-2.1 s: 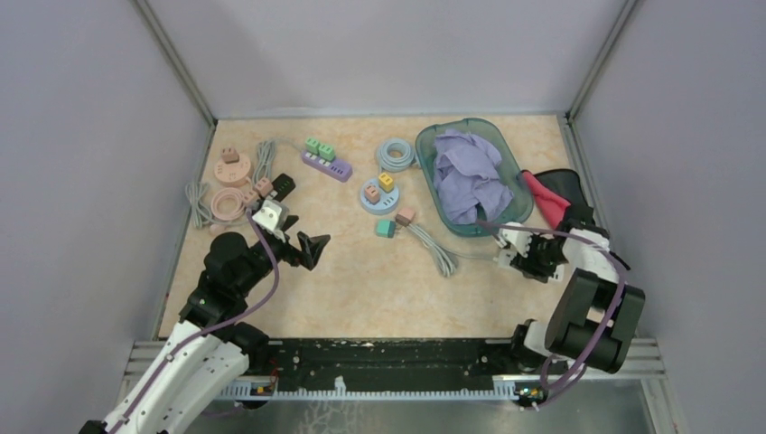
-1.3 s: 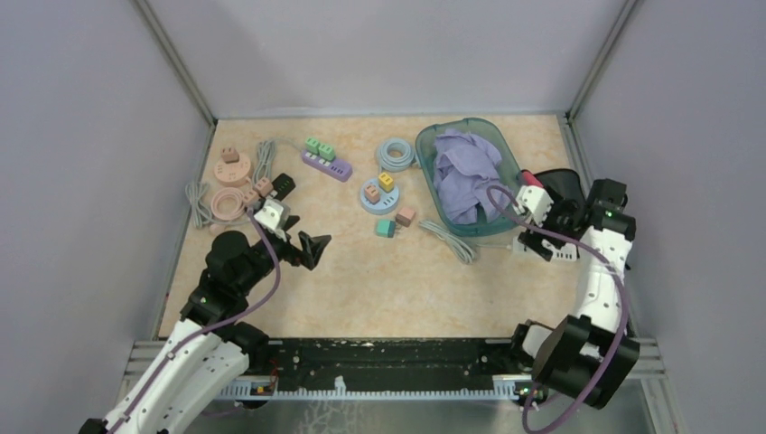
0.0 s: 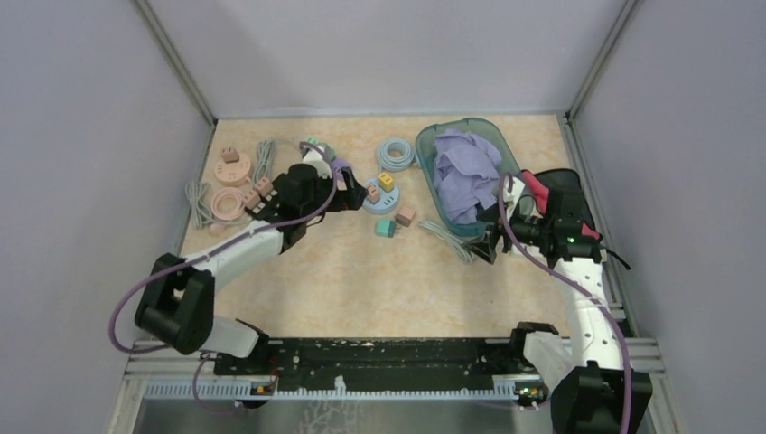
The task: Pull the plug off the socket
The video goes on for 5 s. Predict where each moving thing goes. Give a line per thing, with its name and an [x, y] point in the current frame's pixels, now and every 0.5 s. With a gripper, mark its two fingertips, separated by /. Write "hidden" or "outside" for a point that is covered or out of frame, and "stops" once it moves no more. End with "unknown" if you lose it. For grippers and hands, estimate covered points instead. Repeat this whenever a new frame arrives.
round blue socket: [379, 197] [382, 199] [382, 199] [374, 206] [360, 219] [360, 255] [378, 277] [396, 276] stops
yellow plug: [385, 181] [387, 182] [388, 182] [380, 189] [366, 202] [363, 238] [371, 259] hidden [396, 258] stops
pink plug: [372, 193] [375, 195] hidden hidden hidden hidden hidden hidden [394, 277] stops
coiled blue cable: [396, 155] [396, 155] [396, 155] [388, 161] [372, 173] [358, 200] [360, 220] [364, 224] stops
robot's left gripper: [338, 191]/[366, 191] [352, 176]/[377, 190] [361, 177]/[381, 191] [370, 189]/[378, 194] [348, 204]/[359, 210] [345, 248]/[357, 253] [363, 276]/[377, 280] [388, 285]/[412, 296] [373, 265]/[393, 281] [343, 238]/[364, 241] [338, 208]/[358, 203]

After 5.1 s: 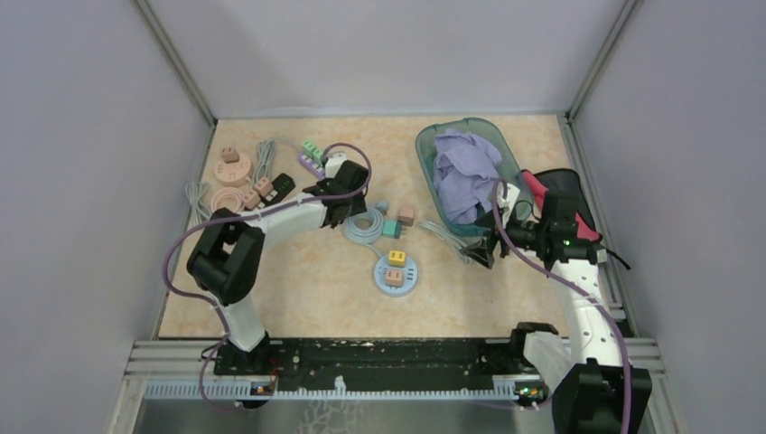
round blue socket: [396, 276] [396, 276] [397, 277] [400, 280] [410, 289] [417, 296] [421, 301] stops
yellow plug: [396, 258] [396, 258] [397, 259] [398, 263] [406, 274] [412, 281] [415, 285] [415, 285] hidden hidden hidden
pink plug: [394, 277] [394, 277] [396, 279] [400, 282] [414, 293] [423, 299] [429, 303] stops
coiled blue cable: [364, 225] [364, 225] [362, 230] [357, 239] [360, 257] [367, 266] [371, 272] [371, 272] [371, 272] hidden hidden
robot's left gripper: [337, 209]/[357, 204] [334, 216]/[350, 213] [340, 222]/[354, 220] [342, 225]/[350, 222] [344, 268]/[352, 265] [343, 282]/[369, 275] [365, 266]/[384, 289] [399, 267]/[409, 291] [415, 273]/[423, 291] stops

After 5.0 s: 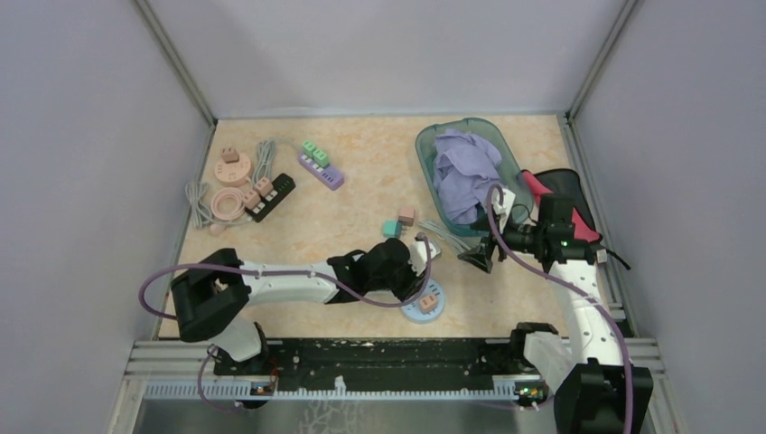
round blue socket: [421, 301] [430, 279] [438, 270] [437, 270] [437, 272] stops
pink plug: [429, 303] [438, 274] [446, 262] stops
robot's left gripper: [418, 277]/[423, 285] [424, 252]/[433, 256] [425, 252]/[435, 254] [425, 252]/[434, 254] stops
robot's right gripper: [458, 254]/[469, 227] [452, 261]/[461, 232] [447, 273]/[454, 241] [442, 269]/[447, 247] [440, 268]/[443, 255] stops

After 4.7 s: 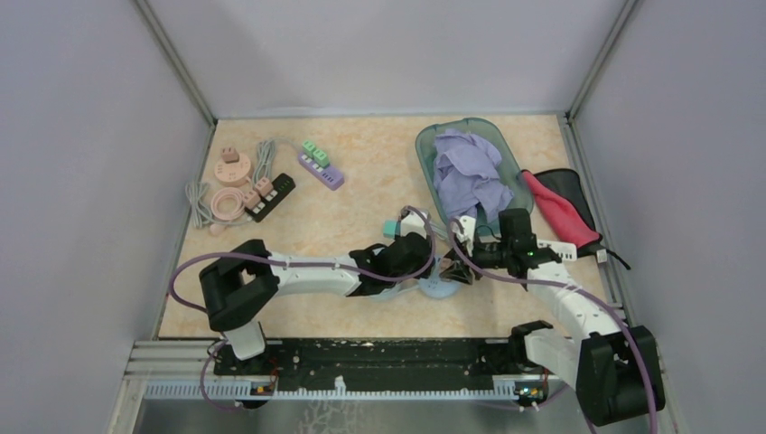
round blue socket: [438, 278] [438, 277] [437, 278] [438, 281] [428, 284] [414, 292] [408, 295] [411, 296] stops
pink plug: [448, 267] [447, 265] [447, 265] [446, 258] [446, 247] [427, 242] [413, 242] [411, 242] [411, 242] [409, 241] hidden
coiled blue cable: [383, 282] [383, 282] [383, 283] [383, 283] [379, 282] hidden hidden hidden hidden hidden [364, 278]
robot's left gripper: [424, 257]/[433, 260] [424, 257]/[433, 259] [422, 259]/[431, 261] [422, 260]/[430, 262] [416, 262]/[424, 266] [401, 270]/[409, 274] [393, 275]/[401, 279] [396, 276]/[404, 280] [399, 276]/[417, 288] [382, 277]/[401, 296] [362, 288]/[378, 305]
robot's right gripper: [439, 273]/[442, 260] [437, 266]/[442, 255] [437, 272]/[440, 259] [436, 260]/[441, 249] [438, 249]/[443, 238] [422, 240]/[428, 232] [404, 239]/[412, 232] [401, 232]/[418, 216] [427, 268]/[428, 233] [427, 289]/[418, 253] [406, 290]/[395, 267]

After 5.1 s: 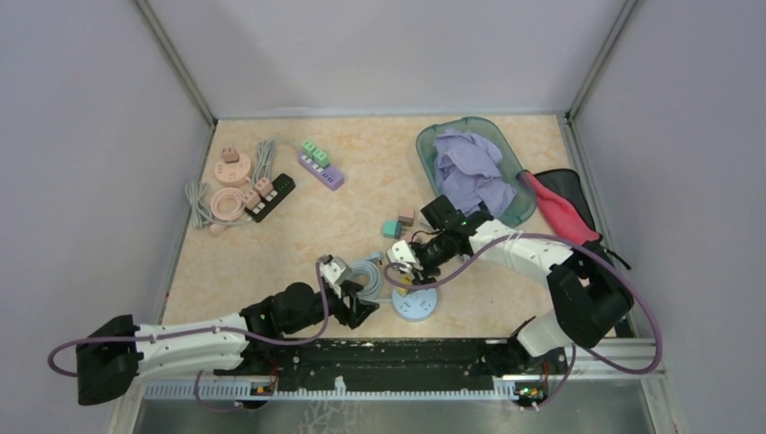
round blue socket: [414, 300] [411, 302] [407, 290] [399, 282] [396, 282] stops
yellow plug: [405, 284] [402, 284] [403, 274] [399, 263] stops
coiled blue cable: [364, 278] [360, 272] [357, 253] [357, 238] [357, 237] stops
robot's left gripper: [364, 287]/[379, 304] [368, 286]/[382, 304] [371, 288]/[386, 303] [366, 282]/[388, 294] [366, 282]/[383, 278] stops
robot's right gripper: [406, 292]/[396, 271] [404, 287]/[400, 280] [403, 271]/[403, 264] [397, 261]/[399, 254] [396, 261]/[398, 254] [394, 260]/[396, 254] [391, 260]/[394, 255] [390, 260]/[393, 254] [389, 270]/[392, 260] stops

